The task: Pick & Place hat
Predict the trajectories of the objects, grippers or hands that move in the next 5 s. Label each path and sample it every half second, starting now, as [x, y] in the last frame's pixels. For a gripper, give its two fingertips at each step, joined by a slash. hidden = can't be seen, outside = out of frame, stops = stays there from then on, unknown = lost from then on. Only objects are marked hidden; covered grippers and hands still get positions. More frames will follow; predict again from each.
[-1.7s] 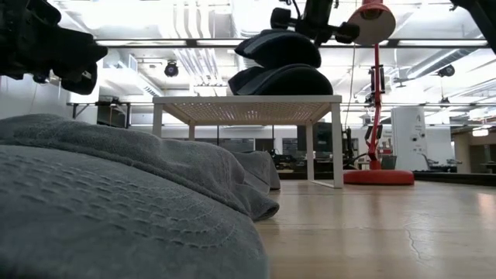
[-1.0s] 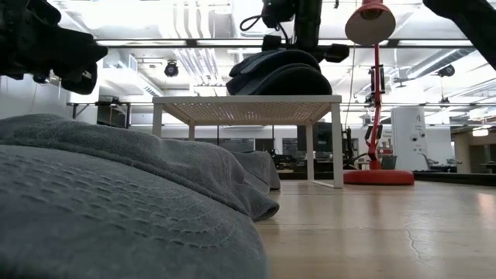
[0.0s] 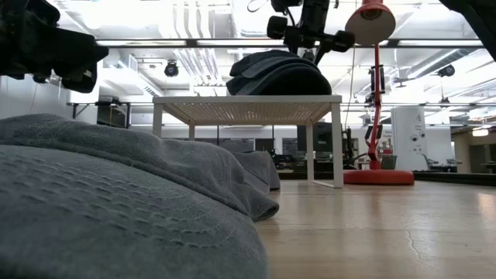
robot's left gripper: [105, 52]/[92, 43] [104, 52]/[91, 43] [104, 53]/[92, 41] [104, 49]/[92, 35] [103, 18]/[90, 1] [107, 2]/outside [114, 6]/outside [80, 4]/outside [22, 27]/[12, 3] outside outside
robot's right gripper: [295, 71]/[310, 74] [299, 49]/[314, 54] [305, 16]/[318, 25] [311, 3]/[316, 8] outside outside [352, 12]/[352, 12] [374, 21]/[374, 21] [376, 29]/[376, 29] stops

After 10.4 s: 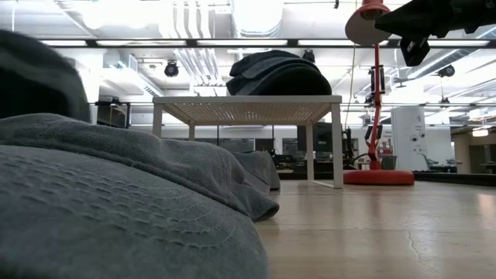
grey baseball cap: [27, 89] [47, 68] [70, 51] [99, 41] [139, 34] [164, 52] [183, 60] [202, 64] [201, 60] [195, 54] [182, 63]
robot's left gripper: outside outside outside outside outside [170, 33]/[170, 33] [194, 34]/[194, 34] [203, 47]/[203, 47] [197, 35]/[197, 35] [193, 32]/[193, 32] [184, 44]/[184, 44]

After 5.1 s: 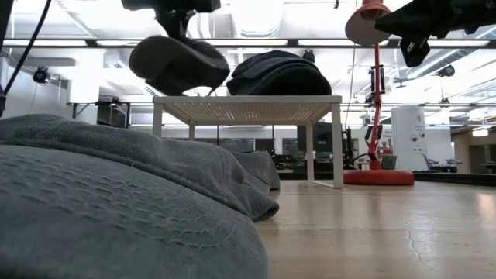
navy baseball cap: [277, 68] [277, 68] [278, 68] [280, 69] [283, 69] [287, 70] [290, 70] [292, 70] stops
stack of navy baseball caps: [280, 81] [280, 81] [281, 81] [283, 81] [286, 81] [290, 81] [292, 82] stops
grey baseball cap: [179, 66] [181, 75] [193, 78] [197, 79] [199, 78] stops
robot's left gripper: [182, 49]/[182, 49] [185, 63]/[185, 63] [196, 65]/[196, 65] [203, 71]/[203, 71] [209, 74]/[209, 74] [210, 74]/[210, 74] [206, 74]/[208, 74] [208, 70]/[210, 70] [205, 70]/[207, 70] [203, 70]/[209, 70] [203, 65]/[210, 65]

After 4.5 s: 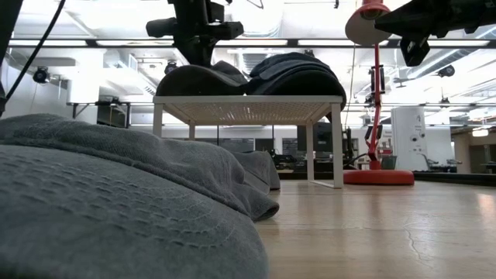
robot's left gripper: [203, 70]/[209, 70] [203, 65]/[210, 65] [203, 58]/[210, 57] [200, 52]/[207, 51] [194, 35]/[201, 33] [190, 6]/[197, 2] outside outside outside [67, 16]/[90, 4] [5, 22]/[41, 18]

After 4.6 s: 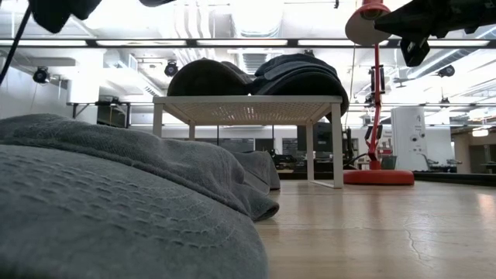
grey baseball cap: [124, 200] [124, 200] [124, 200] [124, 200] [124, 201] [124, 205] [120, 208] [114, 207] [112, 173] [110, 108] [106, 65]
robot's left gripper: [55, 20]/[79, 9] [5, 19]/[44, 16] [73, 39]/[108, 33] [82, 65]/[153, 51] [114, 123]/[186, 106] [94, 197]/[174, 176] [103, 219]/[145, 208] [129, 214]/[133, 212] [142, 149]/[144, 149] [144, 48]/[146, 47] outside

